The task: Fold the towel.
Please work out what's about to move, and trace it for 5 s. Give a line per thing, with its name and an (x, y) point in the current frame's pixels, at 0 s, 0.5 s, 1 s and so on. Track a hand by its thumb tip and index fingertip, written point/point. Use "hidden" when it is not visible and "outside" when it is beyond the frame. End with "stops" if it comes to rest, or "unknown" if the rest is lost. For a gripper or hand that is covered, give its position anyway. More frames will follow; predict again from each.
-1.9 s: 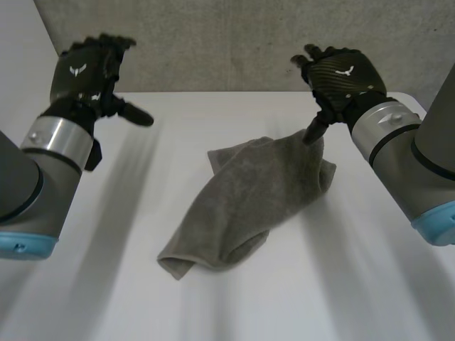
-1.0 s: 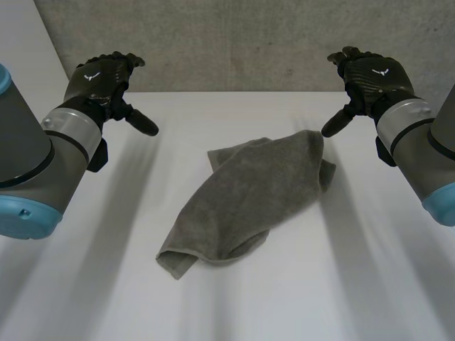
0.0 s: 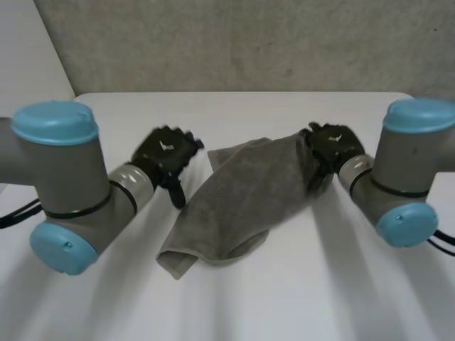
grey towel: (246, 195) (245, 199) (286, 169) (271, 207) (264, 221) stops
left robot hand: (180, 205)/(201, 146) (200, 233)/(220, 202) (176, 96)/(183, 80) (214, 189)/(219, 157) (228, 225)/(227, 186) (226, 223)/(217, 183) (223, 221)/(207, 180) (235, 207)/(219, 169) (252, 207)/(240, 175) (253, 221)/(246, 191) (256, 212)/(253, 195)
right robot hand: (310, 190)/(301, 135) (300, 158)/(293, 138) (226, 71)/(218, 50) (286, 158)/(257, 103) (294, 196)/(264, 132) (268, 201)/(249, 145) (242, 207)/(233, 158) (284, 216)/(274, 167) (295, 220)/(284, 172) (294, 229)/(283, 183) (288, 232)/(280, 192)

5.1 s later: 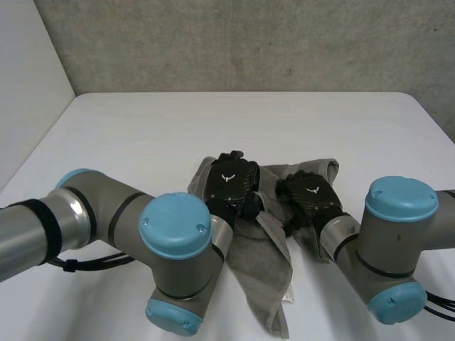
grey towel: (263, 221) (253, 215) (259, 219) (264, 221) (264, 229) (262, 231) (262, 231) (279, 209) (276, 210) (259, 125) (242, 141)
left robot hand: (257, 209)/(255, 195) (248, 173)/(247, 160) (232, 193)/(232, 179) (231, 202)/(227, 188) (218, 210)/(210, 190) (211, 219)/(207, 200) (212, 220)/(208, 201) (221, 217)/(211, 200) (218, 205)/(215, 188) (175, 72)/(178, 59) (167, 125)/(170, 112)
right robot hand: (287, 232)/(279, 193) (264, 210)/(261, 185) (271, 185)/(261, 165) (281, 164)/(271, 147) (306, 135)/(309, 125) (301, 202)/(291, 148) (276, 237)/(270, 193) (302, 155)/(289, 132) (320, 157)/(305, 140) (319, 45)/(311, 31) (300, 120)/(289, 104)

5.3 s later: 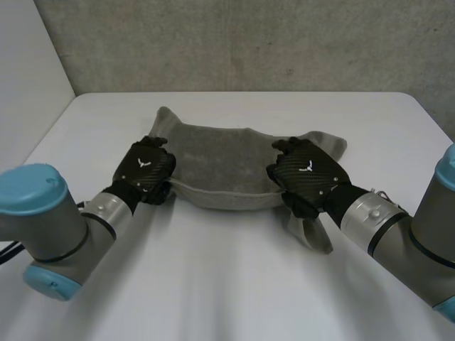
grey towel: (233, 169) (236, 165) (241, 161) (237, 166) (228, 179) (230, 184) (230, 184) (229, 181) (223, 177) (218, 178) (212, 156)
left robot hand: (168, 190)/(171, 176) (162, 194)/(166, 175) (156, 194)/(160, 176) (145, 181)/(149, 164) (130, 173)/(133, 157) (132, 184)/(136, 168) (133, 183)/(137, 167) (128, 171)/(131, 155) (105, 146)/(105, 131) (101, 153)/(102, 137) (121, 108)/(124, 94)
right robot hand: (286, 198)/(272, 179) (302, 165)/(294, 151) (324, 155)/(312, 141) (308, 166)/(299, 152) (270, 191)/(264, 168) (265, 237)/(245, 169) (267, 255)/(258, 180) (249, 237)/(247, 185) (260, 222)/(262, 185) (273, 212)/(268, 193) (279, 122)/(269, 107)

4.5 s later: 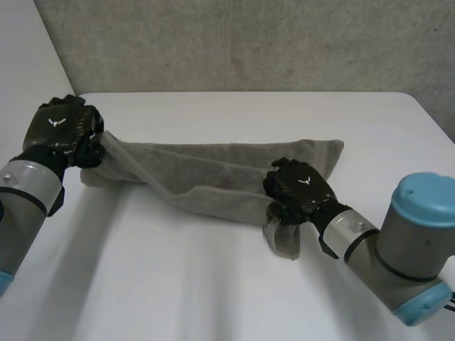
grey towel: (218, 178) (212, 156) (186, 73) (204, 175) (203, 175) (203, 175) (202, 175) (201, 175) (202, 175) (202, 176) (205, 152)
left robot hand: (101, 153)/(102, 137) (121, 108)/(124, 94) (103, 43)/(107, 28) (132, 219)/(136, 179) (136, 230)/(146, 189) (139, 242)/(156, 198) (142, 254)/(166, 208) (128, 259)/(156, 216) (100, 247)/(126, 208) (93, 234)/(114, 201) (97, 230)/(116, 202)
right robot hand: (273, 212)/(268, 193) (279, 122)/(269, 107) (264, 80)/(252, 58) (302, 175)/(294, 161) (308, 174)/(299, 159) (314, 172)/(305, 158) (320, 170)/(310, 157) (322, 170)/(312, 157) (322, 171)/(312, 158) (320, 176)/(311, 163) (318, 155)/(309, 142)

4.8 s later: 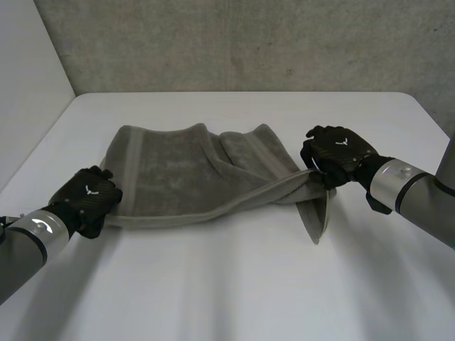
grey towel: (202, 178) (209, 114) (216, 51) (230, 75) (244, 171) (245, 177) (248, 182) (250, 182) (253, 182) (250, 181) (247, 179)
left robot hand: (97, 230)/(116, 202) outside outside outside (141, 176)/(147, 164) (139, 181)/(144, 169) (141, 187)/(146, 176) (138, 186)/(142, 176) (131, 183)/(134, 173) (128, 177)/(131, 167) (126, 170)/(129, 160)
right robot hand: (318, 180)/(310, 167) (316, 117)/(307, 105) (314, 55)/(304, 44) (312, 94)/(299, 82) (314, 201)/(300, 187) (321, 202)/(309, 176) (325, 230)/(310, 174) (333, 238)/(330, 179) (338, 249)/(341, 210) (328, 238)/(324, 195) (315, 222)/(301, 169)

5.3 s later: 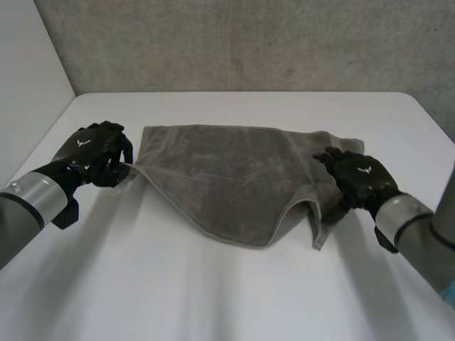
grey towel: (247, 179) (247, 180) (247, 181) (247, 181) (247, 176) (248, 158) (241, 85) (240, 94) (238, 165) (232, 181) (234, 179)
left robot hand: (127, 170)/(129, 161) (130, 175)/(133, 166) (135, 180)/(138, 170) (133, 178)/(136, 169) (128, 172)/(132, 162) (123, 150)/(128, 139) (109, 59)/(115, 45) (119, 112)/(126, 99) (116, 160)/(122, 147) (101, 141)/(105, 130) (107, 129)/(112, 117)
right robot hand: (325, 220)/(315, 156) (330, 238)/(331, 172) (304, 239)/(309, 175) (318, 231)/(322, 178) (333, 197)/(331, 181) (346, 121)/(336, 103) outside (350, 117)/(337, 97) (345, 200)/(328, 183) (341, 196)/(321, 181) (345, 176)/(328, 159)

